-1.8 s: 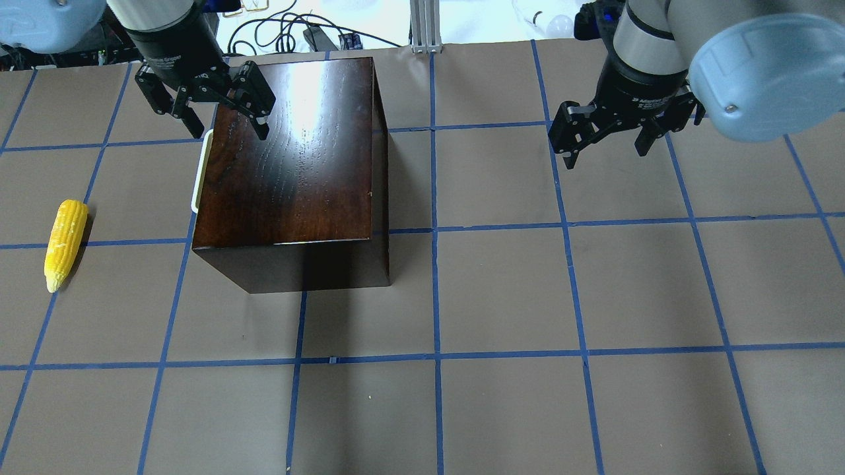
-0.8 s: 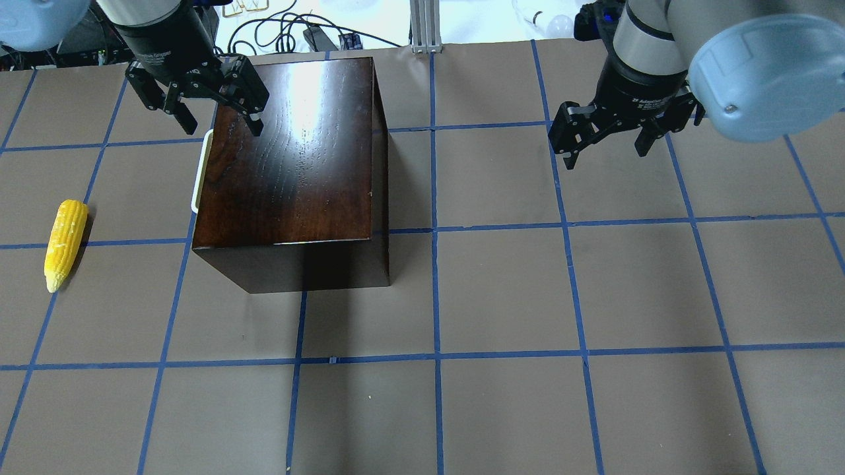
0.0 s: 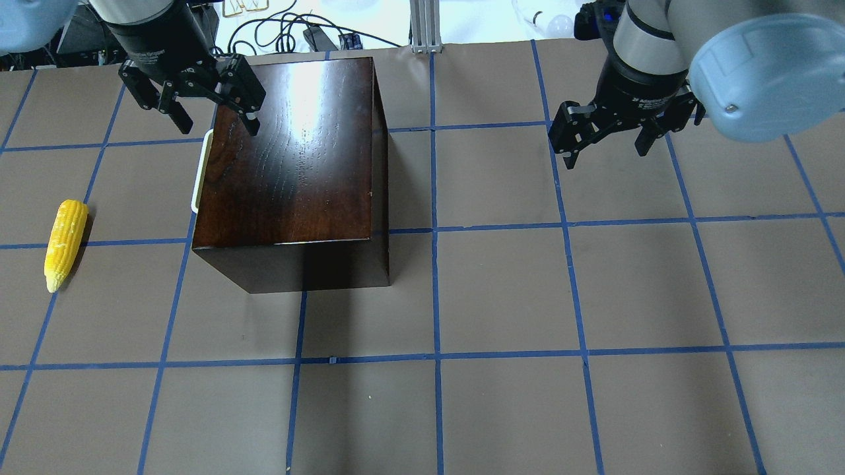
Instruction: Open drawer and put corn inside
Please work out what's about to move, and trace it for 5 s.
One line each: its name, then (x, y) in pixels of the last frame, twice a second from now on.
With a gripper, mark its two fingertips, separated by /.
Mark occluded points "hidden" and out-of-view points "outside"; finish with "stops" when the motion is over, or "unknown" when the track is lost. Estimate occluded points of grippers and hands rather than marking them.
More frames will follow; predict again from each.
robot's left gripper: (192, 132)/(254, 133) (191, 132)/(253, 133) (189, 130)/(251, 130) (163, 118)/(224, 116) (115, 118)/(174, 112) (80, 123)/(132, 114) (97, 129)/(142, 124) (120, 139)/(161, 134) (146, 151)/(184, 145) (158, 161)/(194, 156) (169, 163)/(203, 157)

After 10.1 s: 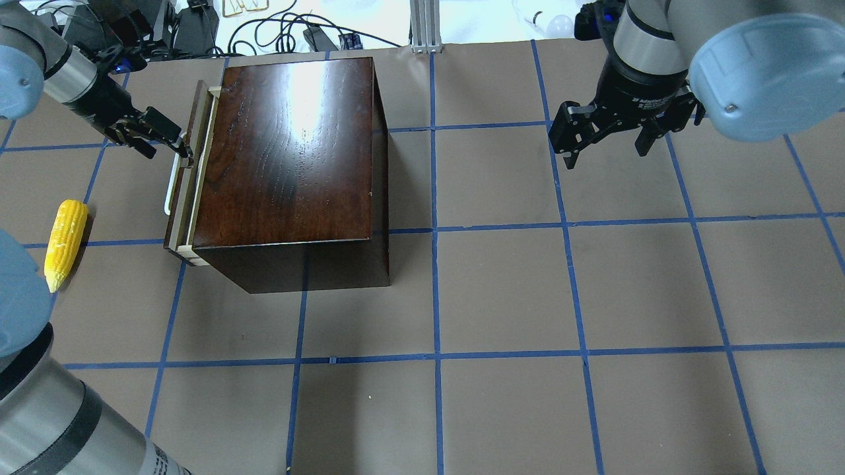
wooden drawer with white handle: (190, 173) (188, 174) (182, 174) (176, 175) (172, 176) stops
robot's left gripper: (157, 155)/(189, 154) (151, 155)/(183, 155) (141, 154)/(172, 156) (131, 154)/(161, 156) (124, 149)/(155, 153) (114, 151)/(145, 155) (101, 147)/(133, 152) (38, 154)/(76, 158) (21, 177)/(62, 178) (32, 199)/(74, 197) (42, 213)/(84, 212)

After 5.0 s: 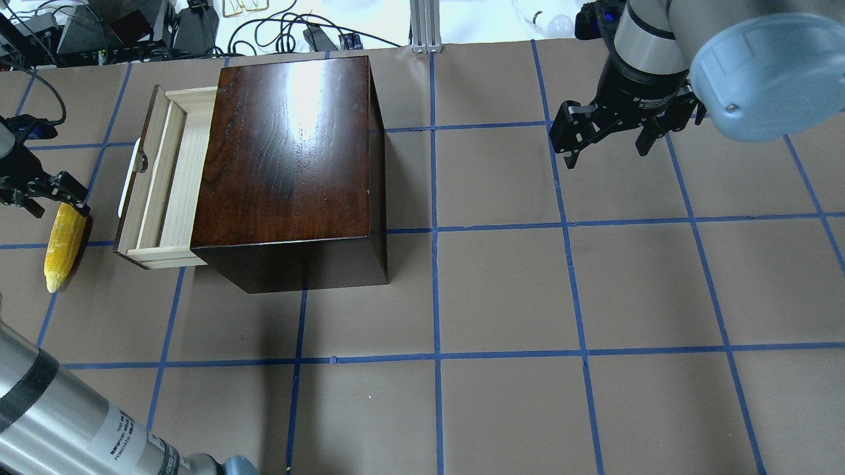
yellow corn cob: (65, 244) (65, 244) (65, 244) (65, 243) (44, 224) (25, 193) (29, 155) (62, 136) (134, 142) (169, 161) (178, 174)
robot's left gripper: (42, 213)/(84, 212) (50, 222)/(92, 220) (53, 226)/(92, 224) (64, 226)/(82, 226) (50, 209)/(62, 209) (25, 173)/(38, 173) (34, 135)/(46, 136) (80, 108)/(92, 109) (146, 115)/(158, 114) (169, 140)/(180, 138) (179, 155)/(190, 153)

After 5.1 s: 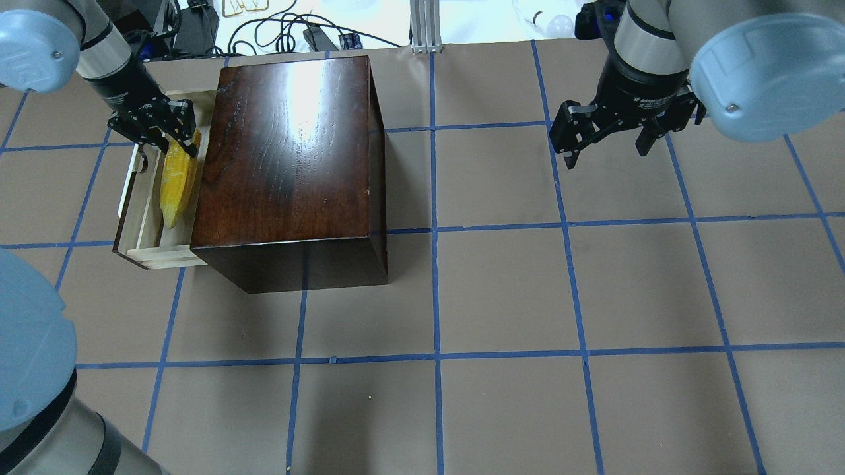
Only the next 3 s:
robot's left gripper: (179, 157)/(191, 155) (158, 151)/(202, 145) (148, 129)/(198, 123) (180, 102)/(235, 100) (214, 116)/(273, 117) (211, 132)/(271, 131) (209, 142)/(270, 140)

